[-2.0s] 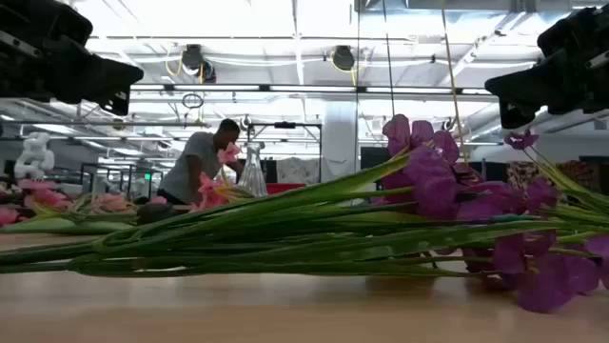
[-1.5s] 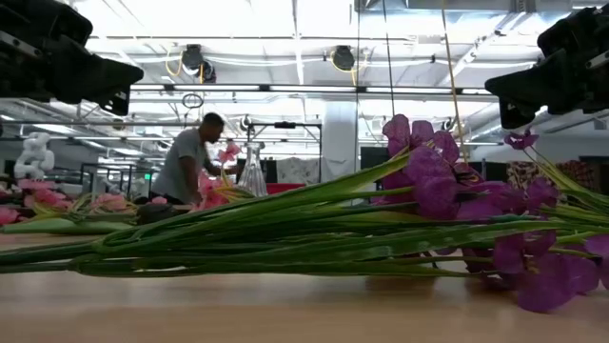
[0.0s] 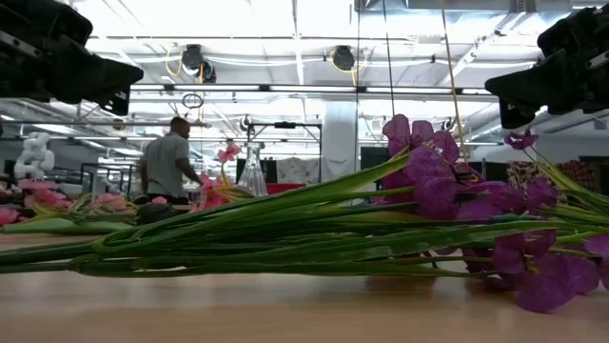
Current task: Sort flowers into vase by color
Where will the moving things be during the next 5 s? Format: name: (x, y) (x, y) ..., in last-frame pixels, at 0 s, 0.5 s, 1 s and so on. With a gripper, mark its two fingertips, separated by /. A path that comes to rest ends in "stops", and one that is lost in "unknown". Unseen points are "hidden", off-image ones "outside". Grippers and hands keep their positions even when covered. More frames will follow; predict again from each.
robot's left gripper: (140, 76)/(137, 75) (140, 76)/(138, 75) (140, 76)/(138, 75) (140, 76)/(137, 75) (140, 76)/(137, 75) (140, 76)/(138, 75) (140, 76)/(138, 75) (145, 78)/(143, 77) (150, 68)/(148, 67) (149, 9)/(148, 7) outside
robot's right gripper: (486, 87)/(486, 87) (486, 87)/(486, 87) (486, 87)/(486, 87) (486, 87)/(486, 87) (485, 78)/(485, 78) (492, 7)/(492, 7) outside outside outside outside (444, 21)/(444, 21)

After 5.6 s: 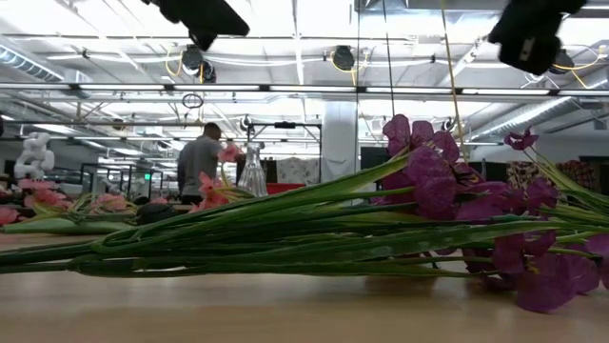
purple flower bunch: (381, 229) (381, 229) (381, 229) (381, 229) (381, 229) (381, 229) (381, 229) (381, 229) (385, 229) (420, 53) hidden
robot's left gripper: (249, 32)/(248, 30) (255, 44)/(253, 42) (248, 78)/(246, 76) (212, 114)/(209, 110) (181, 134)/(177, 128) (175, 113)/(171, 106) (229, 174)/(195, 141) (214, 290)/(181, 308) (212, 292)/(211, 292) (261, 19)/(260, 11) outside
robot's right gripper: (495, 41)/(495, 41) (587, 100)/(587, 100) outside outside outside (607, 182)/outside (549, 121)/(553, 128) (523, 104)/(526, 112) (509, 78)/(509, 91) (519, 39)/(515, 57) outside/(484, 17)

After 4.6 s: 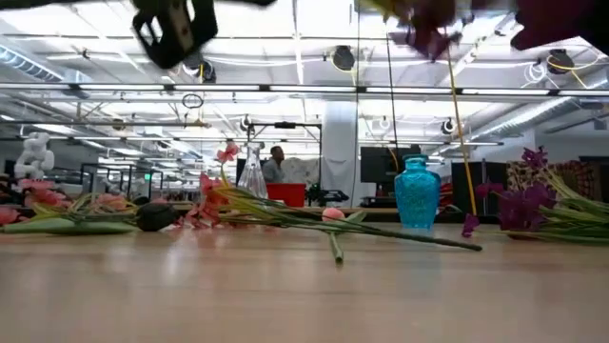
purple flower bunch: (428, 10) hidden hidden hidden hidden hidden hidden hidden (533, 201) (527, 199) (521, 200)
robot's left gripper: outside outside outside outside outside outside (270, 8)/outside (183, 94)/(185, 80) (104, 139)/(121, 134) (28, 180)/(63, 178) outside/(26, 207)
robot's right gripper: (517, 26)/(513, 46) outside outside outside outside outside (596, 22)/(596, 22) outside outside outside outside

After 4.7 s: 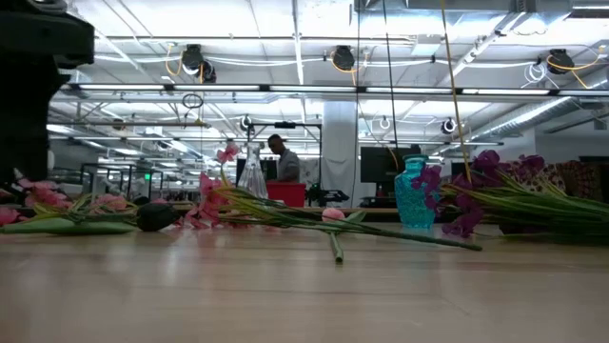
pink flower bunch: (69, 206) (69, 206) (71, 208) (74, 210) (76, 212) (76, 212) (76, 212) (69, 213) (74, 149) (196, 132) (221, 190)
black tulip: (91, 223) (91, 223) (89, 224) (86, 225) (84, 226) (84, 226) (84, 226) (72, 228) stops
robot's left gripper: (3, 181)/(38, 181) outside/(30, 220) (24, 226)/(49, 216) (130, 156)/(120, 152) (172, 169)/(183, 165) (152, 156)/(162, 154) (153, 153)/(163, 152) (156, 151)/(166, 150) (157, 102)/(168, 93) (151, 40)/(159, 23) (119, 108)/(126, 94)
robot's right gripper: outside outside outside outside outside/(470, 18) (241, 107)/(258, 124) (160, 224)/(189, 221) (179, 231)/(181, 231) (214, 143)/(215, 143) (322, 104)/(322, 104) (311, 206)/(318, 208)

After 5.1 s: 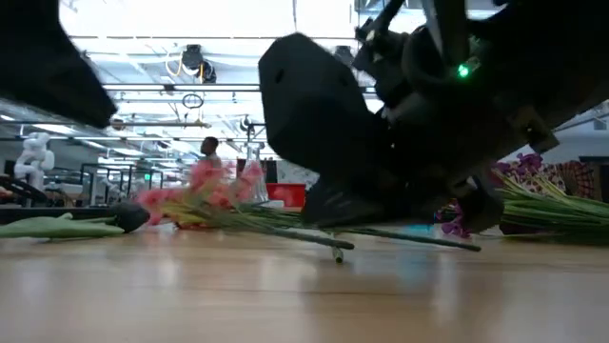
pink flower bunch: (221, 205) (223, 207) (221, 207) (207, 207) (187, 209) stops
pink flower bunch: (267, 212) (267, 212) (265, 212) (250, 210) (228, 208) stops
pink tulip: (337, 228) (342, 231) (339, 230) (326, 227) (314, 229) stops
black tulip: (73, 225) (73, 225) (73, 225) (71, 225) (71, 225) (71, 225) (72, 225) (80, 222) (113, 184) (152, 54) (161, 13)
robot's left gripper: (106, 128)/(112, 115) (37, 184)/(42, 182) (14, 227)/(18, 224) outside outside outside outside outside outside outside outside
robot's right gripper: (306, 220)/(318, 223) (332, 141)/(361, 152) (341, 173)/(343, 174) (310, 234)/(310, 234) (273, 199)/(273, 199) (315, 115)/(315, 115) (346, 89)/(346, 90) (343, 91)/(344, 92) (359, 74)/(359, 75) (476, 16)/(476, 17) outside

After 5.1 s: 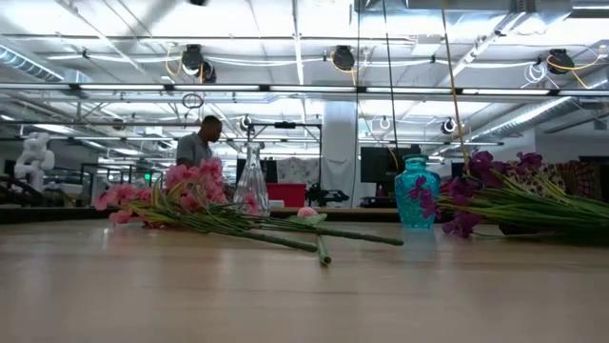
black tulip: (162, 10) (299, 23) (304, 30) (307, 36) (308, 40) (309, 42) (310, 44) (311, 44) (311, 44) (350, 39) (389, 33)
robot's left gripper: outside outside outside outside outside (325, 3)/(325, 3) (325, 7)/(325, 7) (324, 9)/(324, 9) (324, 15)/(325, 8) (316, 40)/(323, 14) (313, 72)/(320, 51)
robot's right gripper: outside (348, 120)/(349, 120) (347, 13)/(347, 20) outside outside outside outside outside outside outside (392, 3)/(392, 3)

